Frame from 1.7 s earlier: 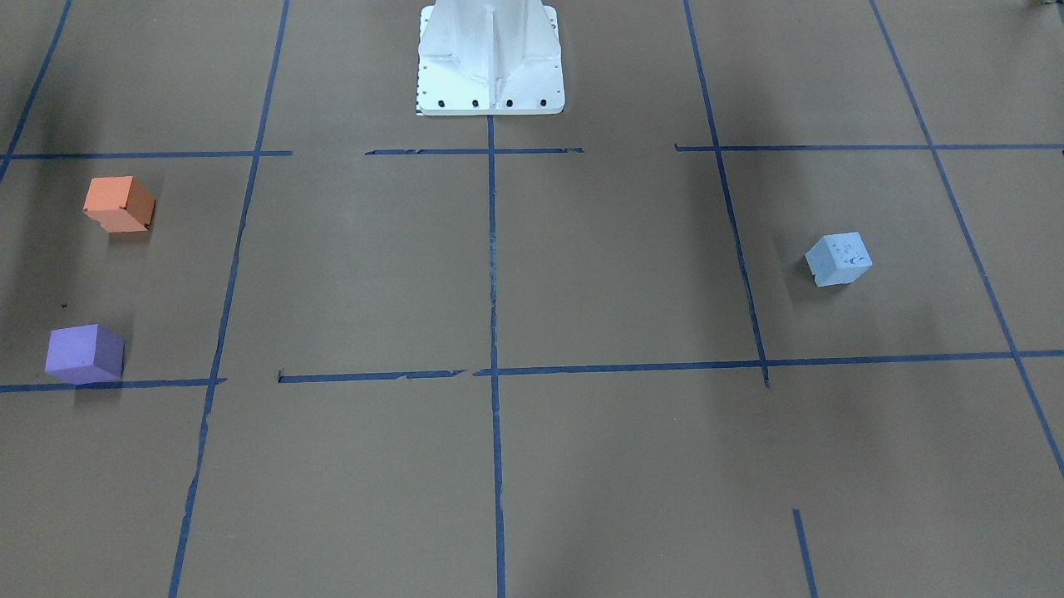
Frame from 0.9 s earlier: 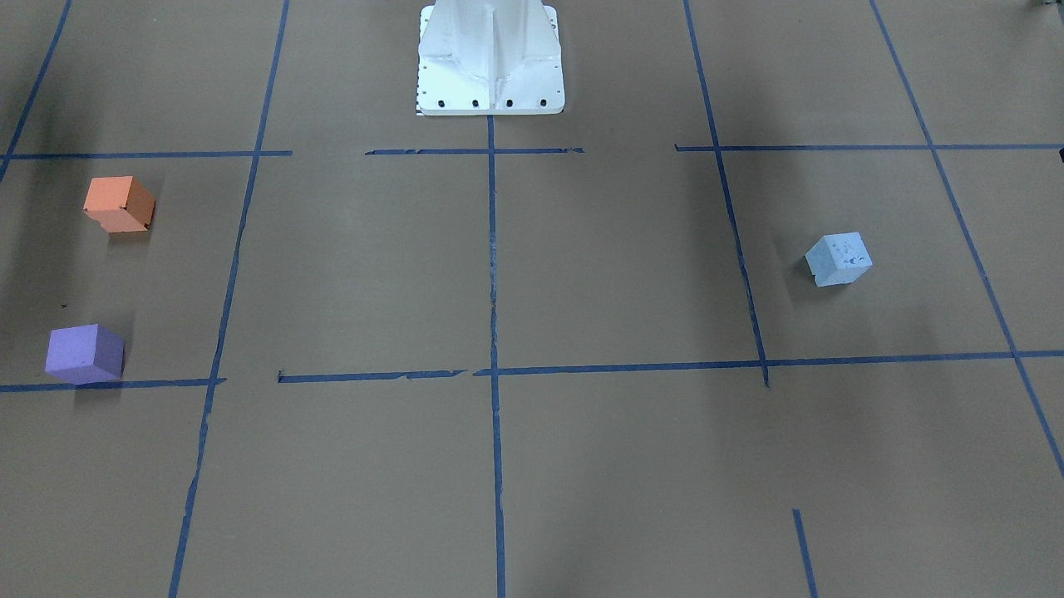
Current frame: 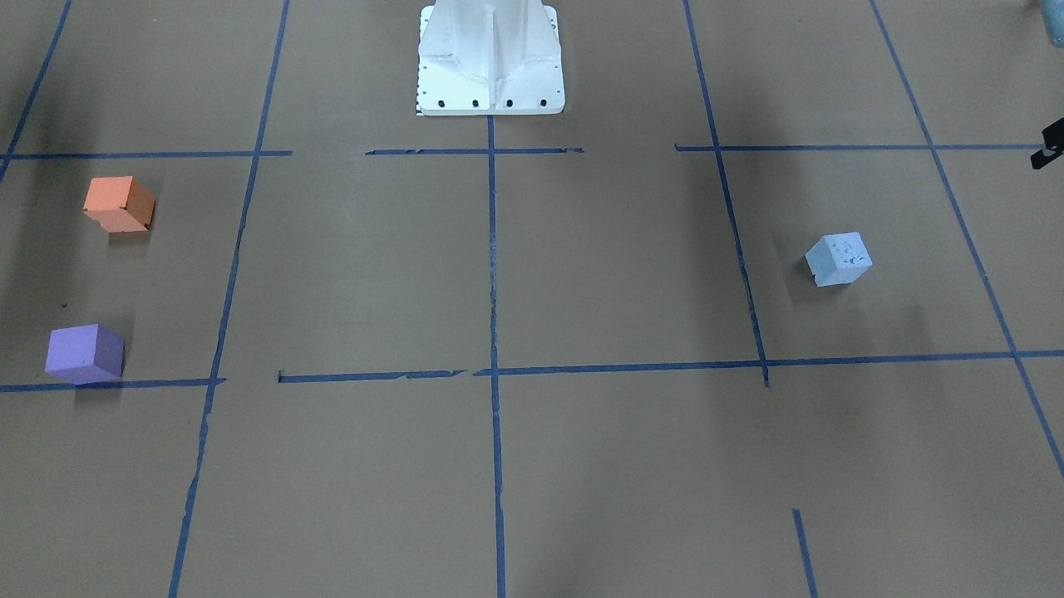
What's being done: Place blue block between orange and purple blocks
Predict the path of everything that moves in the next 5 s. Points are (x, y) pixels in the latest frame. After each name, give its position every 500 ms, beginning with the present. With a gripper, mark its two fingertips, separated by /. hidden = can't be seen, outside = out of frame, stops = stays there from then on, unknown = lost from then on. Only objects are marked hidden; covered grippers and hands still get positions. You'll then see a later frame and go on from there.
light blue block: (838, 259) (838, 259) (838, 259) (827, 259) (750, 260) (671, 262) (584, 267) (496, 273) (484, 277) stops
robot's left gripper: outside/(1036, 164) (965, 203)/(911, 202) (887, 240)/(836, 243) (866, 250)/(815, 254) (834, 263)/(798, 265) (672, 258)/(636, 256) (534, 260)/(498, 258) (506, 278)/(472, 275) (513, 282)/(464, 279) (537, 271)/(478, 265) (636, 236)/(576, 226)
robot's right gripper: outside outside outside outside outside outside outside outside outside (21, 209)/outside (244, 244)/(183, 257)

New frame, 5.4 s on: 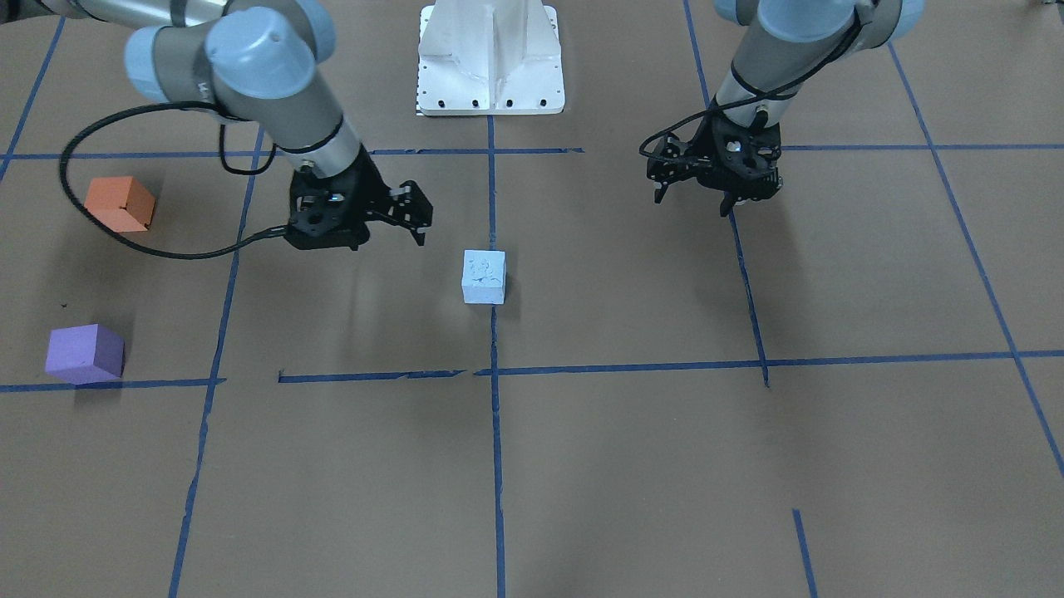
light blue block: (484, 277) (484, 277) (484, 277) (441, 276) (382, 274) (286, 270) (144, 266) (101, 269) (97, 275) stops
robot's left gripper: (718, 211)/(659, 198) (762, 192)/(703, 181) (770, 189)/(711, 179) (770, 189)/(712, 179) (770, 188)/(711, 178) (769, 186)/(711, 177) stops
robot's right gripper: (420, 243)/(360, 248) (506, 268)/(446, 269) (513, 274)/(456, 274) (506, 281)/(458, 282) (452, 282)/(415, 284) (289, 276)/(249, 278) (149, 272)/(106, 274) (122, 265)/(79, 265) (121, 278)/(80, 278) (129, 288)/(88, 288) (131, 290)/(90, 291)

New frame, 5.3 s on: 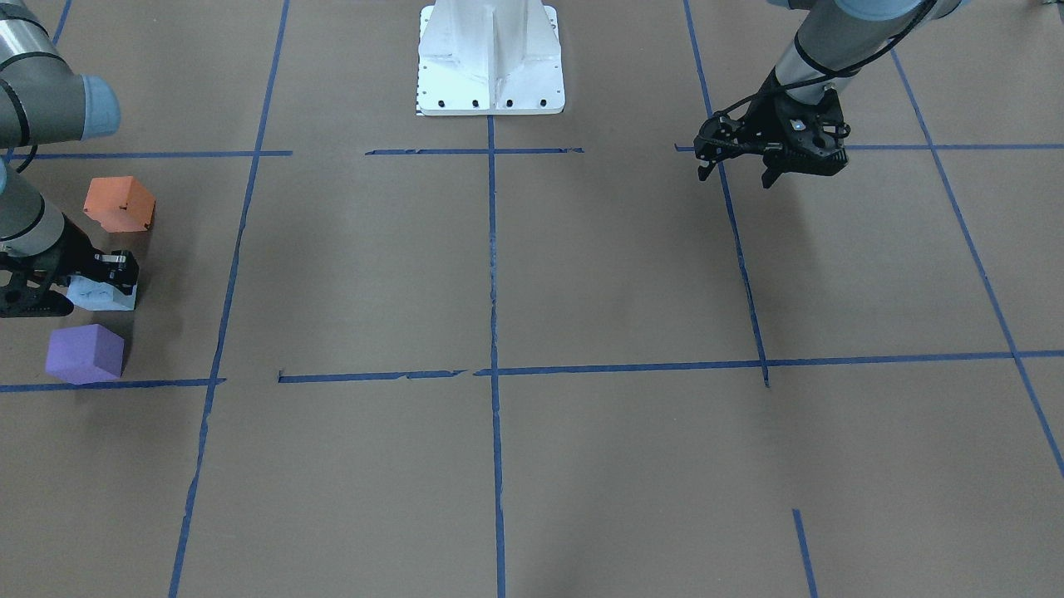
robot's left gripper: (762, 183)/(704, 176) (762, 183)/(704, 176) (779, 188)/(721, 181) (900, 208)/(836, 194) outside/(1027, 207) outside outside outside stops
robot's right gripper: (132, 290)/(91, 290) (143, 285)/(78, 286) (58, 263)/outside outside outside outside outside outside outside stops

